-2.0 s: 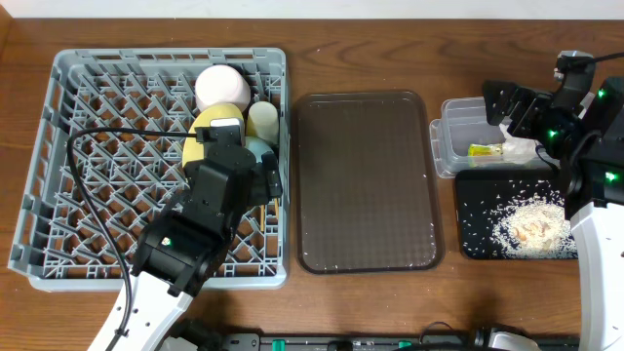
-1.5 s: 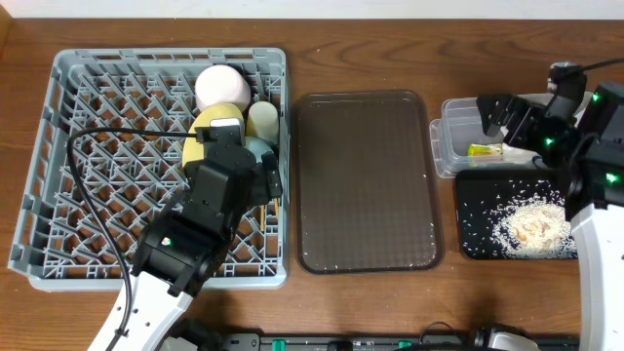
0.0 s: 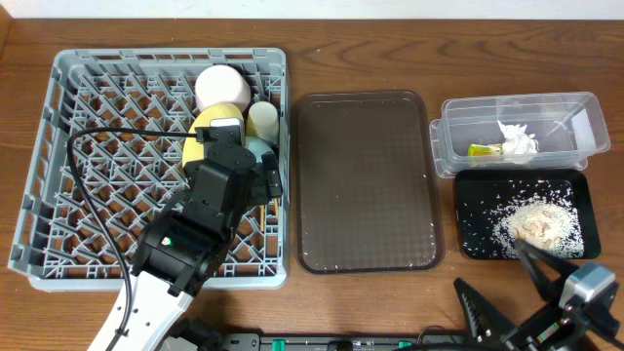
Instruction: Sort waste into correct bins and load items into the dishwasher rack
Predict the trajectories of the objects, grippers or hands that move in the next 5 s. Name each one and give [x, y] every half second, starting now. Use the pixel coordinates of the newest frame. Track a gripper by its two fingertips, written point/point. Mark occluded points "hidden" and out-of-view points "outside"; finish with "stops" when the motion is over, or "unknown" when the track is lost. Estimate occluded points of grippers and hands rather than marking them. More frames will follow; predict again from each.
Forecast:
robot's left gripper: [216, 160]/[268, 156] [216, 160]/[268, 156] [216, 160]/[268, 156] [216, 160]/[268, 156] [216, 160]/[268, 156] [216, 160]/[268, 156] [216, 160]/[268, 156] [216, 160]/[268, 156] [216, 160]/[268, 156] [216, 160]/[268, 156] [164, 181]/[220, 170]
robot's right gripper: [459, 271]/[514, 237] [479, 274]/[542, 249] [481, 230]/[557, 201] [463, 211]/[538, 188] [446, 206]/[513, 186] [426, 211]/[479, 189] [457, 196]/[515, 191] [457, 200]/[514, 196] stops

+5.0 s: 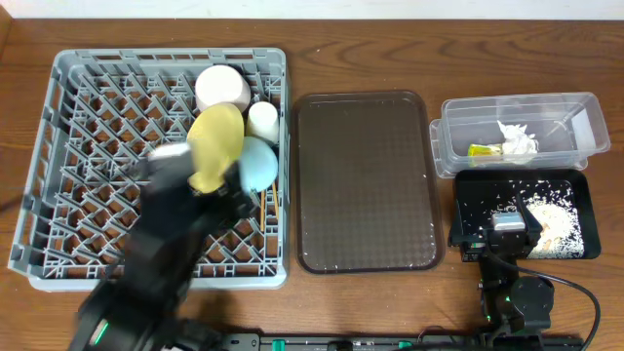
robot's left gripper: [174, 175]/[229, 166] [86, 279]/[139, 255] [94, 269]/[145, 246] [132, 191]/[179, 184] [163, 193]/[205, 184] [166, 201]/[215, 196] [167, 198]/[217, 197] [155, 186]/[209, 185] [170, 199]/[220, 198] [161, 200]/[210, 194] [161, 201]/[210, 195]

